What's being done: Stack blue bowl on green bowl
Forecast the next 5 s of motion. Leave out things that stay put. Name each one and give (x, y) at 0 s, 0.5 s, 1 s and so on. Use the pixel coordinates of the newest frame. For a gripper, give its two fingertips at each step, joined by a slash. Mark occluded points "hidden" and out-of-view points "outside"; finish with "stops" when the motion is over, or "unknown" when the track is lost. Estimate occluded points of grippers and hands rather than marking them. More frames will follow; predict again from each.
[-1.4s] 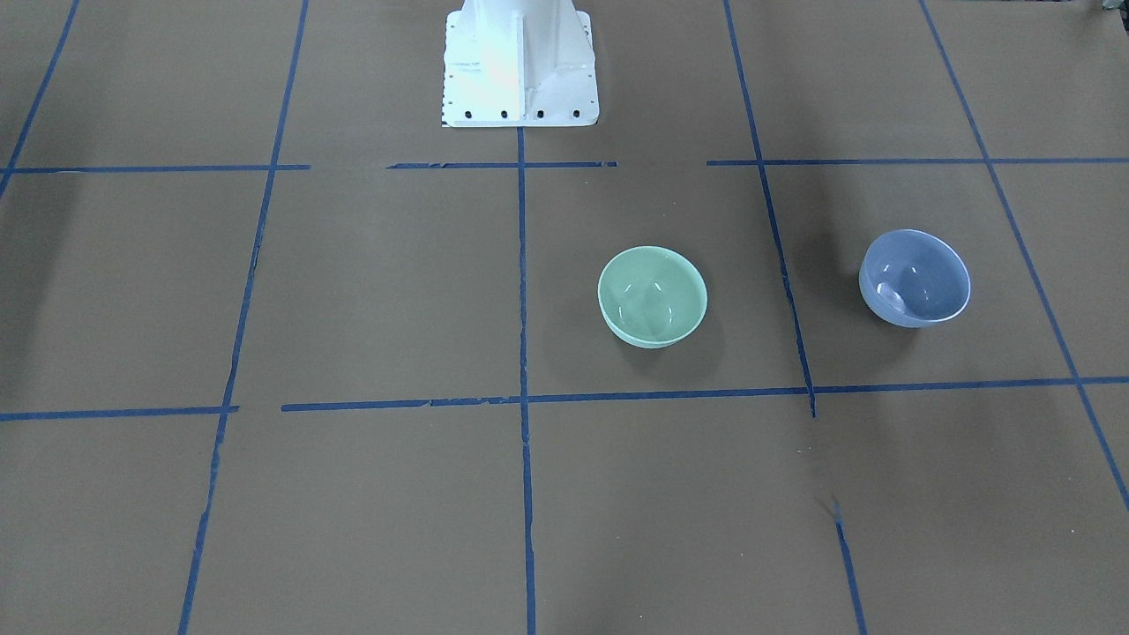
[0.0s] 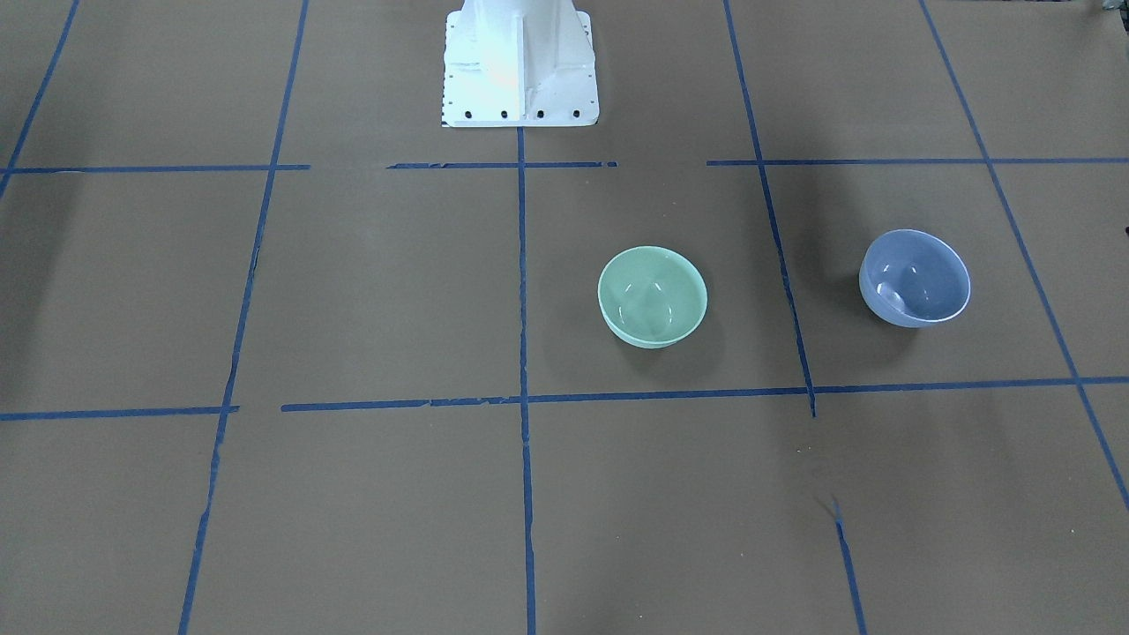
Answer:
blue bowl: (914, 279) (914, 279) (914, 279) (913, 278) (911, 278) (914, 273) (936, 246) (901, 226) (789, 215) (691, 208) (676, 234)
robot's left gripper: outside/(1125, 237) (1071, 249)/(1012, 246) (1006, 270)/(951, 270) (984, 273)/(930, 273) (963, 275)/(925, 274) (948, 274)/(941, 273) (964, 243)/(961, 242) (1017, 221)/(1013, 221) (899, 195)/(896, 195) (727, 214)/(724, 214) (696, 254)/(693, 254)

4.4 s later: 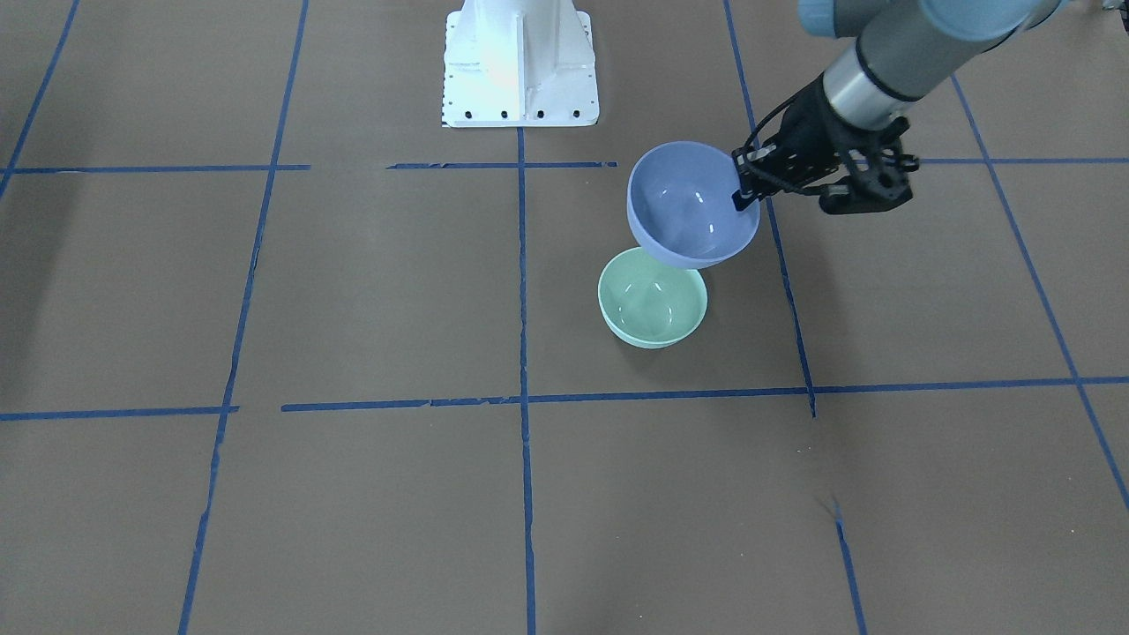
blue bowl: (693, 205) (678, 230) (663, 255) (655, 274) (656, 284) stops
robot's left gripper: (740, 205)/(737, 205) (697, 251)/(695, 252) (698, 262)/(695, 262) (702, 268)/(698, 268) (729, 267)/(684, 269) (817, 278)/(754, 267) (1003, 290)/(931, 268) outside/(1091, 241) outside stops

